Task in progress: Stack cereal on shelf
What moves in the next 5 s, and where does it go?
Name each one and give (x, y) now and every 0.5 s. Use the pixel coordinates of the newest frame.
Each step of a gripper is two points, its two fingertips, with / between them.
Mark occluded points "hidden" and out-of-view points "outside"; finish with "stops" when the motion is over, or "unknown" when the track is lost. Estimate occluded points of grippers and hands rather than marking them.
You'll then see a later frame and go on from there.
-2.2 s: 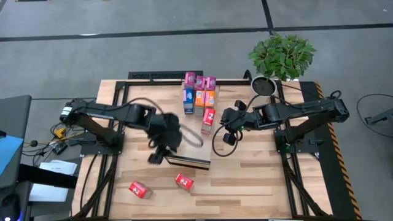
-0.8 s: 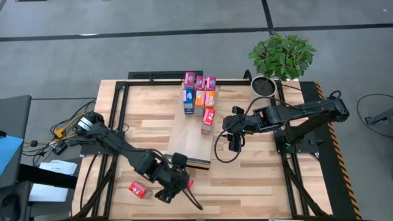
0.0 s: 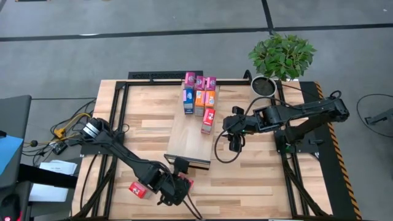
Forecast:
red cereal box: (185, 183) (184, 184) (183, 185) (182, 185) (181, 185) (183, 160) (185, 124) (186, 115) (192, 118) (195, 121) (194, 122)
robot's left gripper: (188, 174)/(182, 188) (187, 177)/(181, 192) (186, 179)/(181, 190) (184, 180)/(181, 188) (183, 179)/(181, 187) (177, 179)/(175, 187) (176, 114)/(180, 122) (177, 108)/(183, 112) (186, 114)/(192, 118) (189, 115)/(196, 120) (185, 112)/(195, 121)

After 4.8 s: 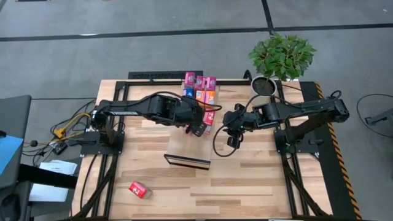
robot's left gripper: (190, 113)/(200, 121) (175, 116)/(182, 126) (176, 125)/(176, 125) (188, 130)/(188, 130) (192, 129)/(192, 130) (187, 137)/(187, 137) (157, 160)/(154, 173) (146, 177)/(140, 194) (145, 185)/(137, 200) (144, 181)/(137, 196) (143, 182)/(137, 194)

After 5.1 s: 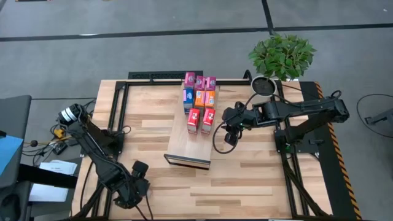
red cereal box: (141, 190) (146, 177) (152, 152) (166, 123) (180, 118) (187, 118) stops
robot's left gripper: (143, 182)/(137, 193) (143, 185)/(141, 192) (143, 153)/(145, 160) (155, 120)/(161, 124) (170, 114)/(176, 118) (178, 117)/(183, 120) (180, 114)/(188, 119) (177, 111)/(188, 117) (169, 106)/(180, 112) (161, 107)/(172, 113) (164, 108)/(175, 114)
robot's right gripper: (222, 127)/(223, 123) (222, 127)/(223, 123) (222, 127)/(223, 123) (222, 127)/(223, 123) (222, 127)/(223, 123) (222, 127)/(223, 123) (222, 128)/(223, 123) (219, 130)/(220, 126) (218, 127)/(219, 122) (213, 130)/(214, 125) (212, 127)/(213, 123)

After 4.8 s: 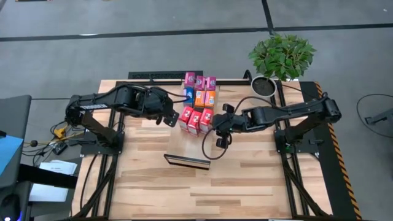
robot's left gripper: (161, 107)/(172, 113) (167, 109)/(178, 116) (175, 126)/(181, 136) (190, 141)/(191, 141) (195, 135)/(195, 135) (198, 128)/(198, 128) (186, 133)/(186, 133) (166, 108)/(166, 108) (180, 125)/(180, 125) (180, 123)/(180, 123) (185, 127)/(185, 127)
robot's right gripper: (212, 129)/(213, 125) (213, 126)/(214, 121) (215, 126)/(216, 122) (216, 127)/(217, 122) (217, 127)/(218, 122) (217, 127)/(218, 122) (217, 127)/(218, 122) (220, 118)/(221, 113) (221, 114)/(222, 109) stops

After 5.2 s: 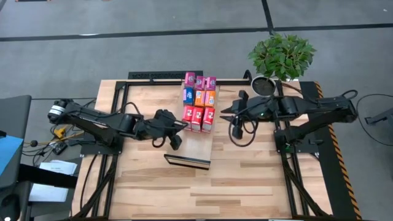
robot's left gripper: (185, 126)/(185, 126) (173, 115)/(173, 115) (136, 106)/(136, 106) (134, 126)/(134, 126) (148, 136)/(148, 136) (150, 136)/(150, 136) (153, 138)/(153, 138) stops
robot's right gripper: (221, 116)/(222, 111) (221, 120)/(222, 115) (253, 95)/(255, 90) (252, 109)/(252, 105) (244, 120)/(244, 117) (242, 126)/(242, 122) (242, 143)/(241, 140) (240, 133)/(241, 129) stops

